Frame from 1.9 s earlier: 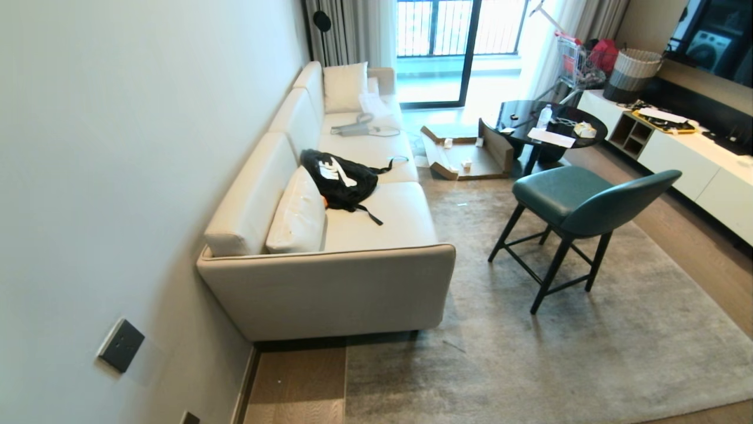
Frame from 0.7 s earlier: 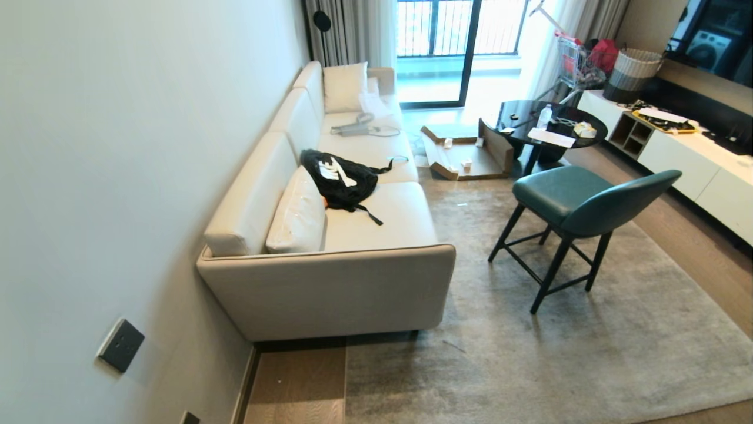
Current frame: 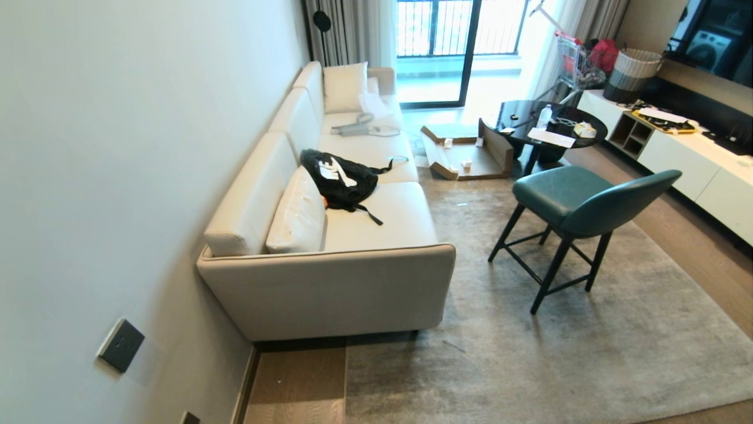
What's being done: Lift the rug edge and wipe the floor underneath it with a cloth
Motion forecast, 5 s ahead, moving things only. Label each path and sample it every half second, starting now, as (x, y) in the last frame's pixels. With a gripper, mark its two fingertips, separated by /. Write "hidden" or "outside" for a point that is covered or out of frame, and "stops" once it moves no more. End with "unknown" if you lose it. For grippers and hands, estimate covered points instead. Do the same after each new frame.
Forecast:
orange and dark grey cloth: hidden hidden hidden hidden hidden (283, 422) (278, 420) (270, 419) (267, 419) stops

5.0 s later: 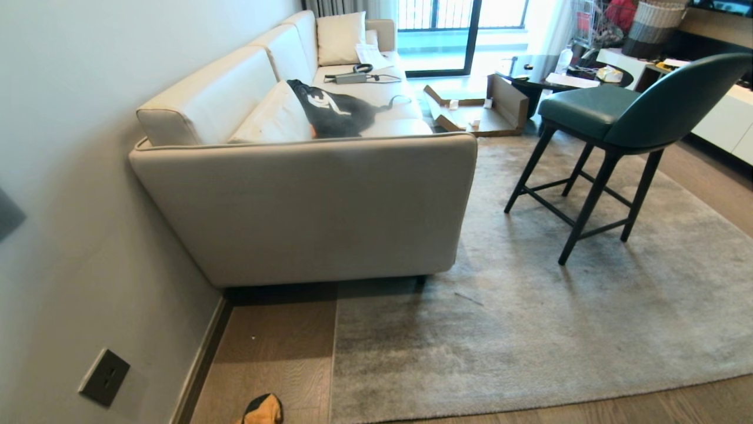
orange and dark grey cloth: (261, 417) (261, 417) (261, 417) (261, 416) (256, 408) (253, 397) (251, 382) (250, 366) (246, 351) (242, 337) (237, 324)

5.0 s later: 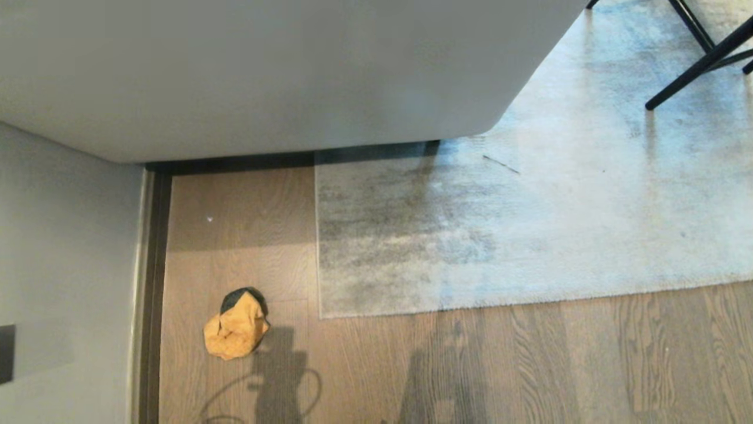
orange and dark grey cloth: (237, 324) (229, 312) (221, 301) (211, 291) (201, 282) (196, 280) stops

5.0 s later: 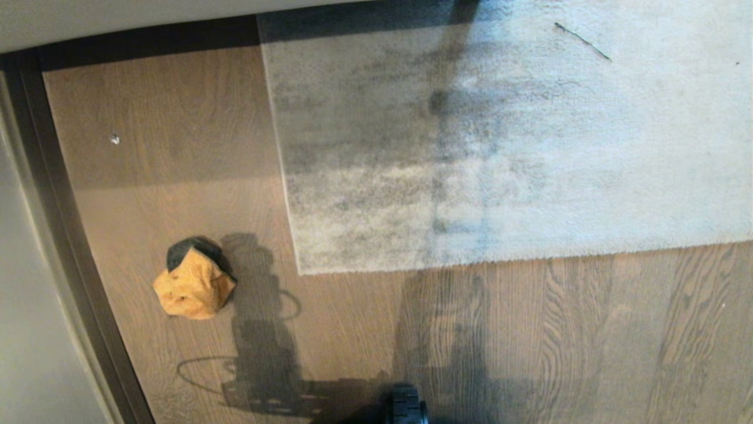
robot's left gripper: outside (46, 390)/(49, 390) (57, 319)/(61, 318) (40, 318)/(103, 312) (58, 307)/(138, 300) (105, 275)/(178, 271) (136, 276)/(202, 273) (150, 287)/(212, 283) (155, 297)/(217, 293) (161, 294)/(221, 291) (159, 291)/(219, 287)

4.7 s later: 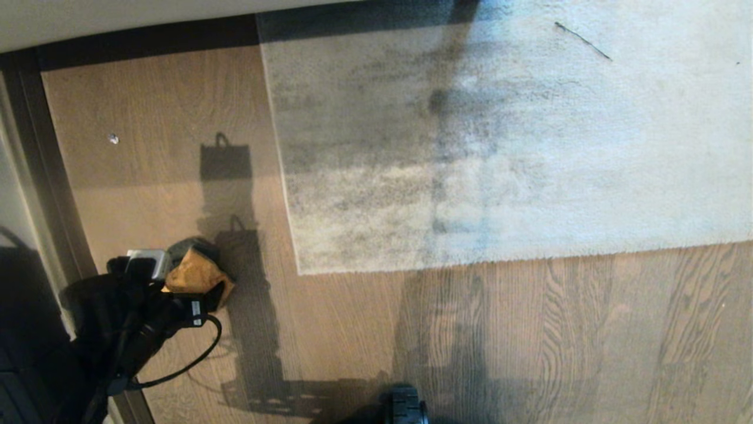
orange and dark grey cloth: (194, 279) (193, 279) (192, 278) (189, 277) (182, 272) (174, 269) (151, 292) (144, 352) (135, 372) (125, 372) (121, 373)
robot's left gripper: (163, 290)/(222, 287) (158, 289)/(217, 285) (172, 287)/(205, 285) (187, 286)/(189, 286) (167, 307)/(170, 307) (145, 285)/(149, 285) (112, 319)/(116, 320) (81, 419)/(85, 419) outside outside outside

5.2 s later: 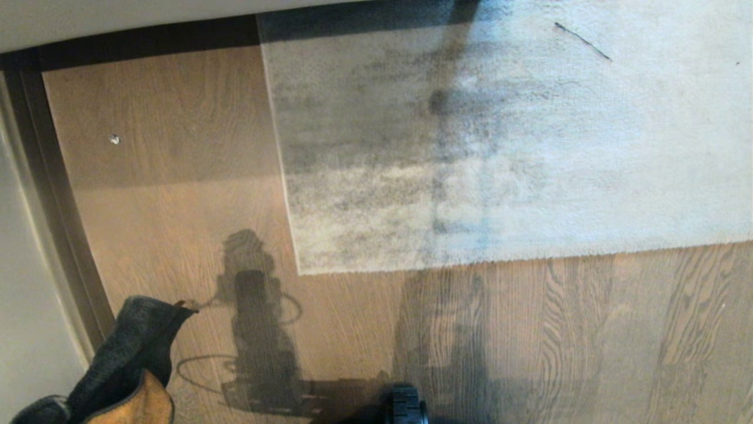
robot's right gripper: outside outside outside outside outside outside outside (523, 366)/(524, 365) (482, 345)/(483, 345) (463, 381)/(489, 375) (444, 377)/(491, 387)

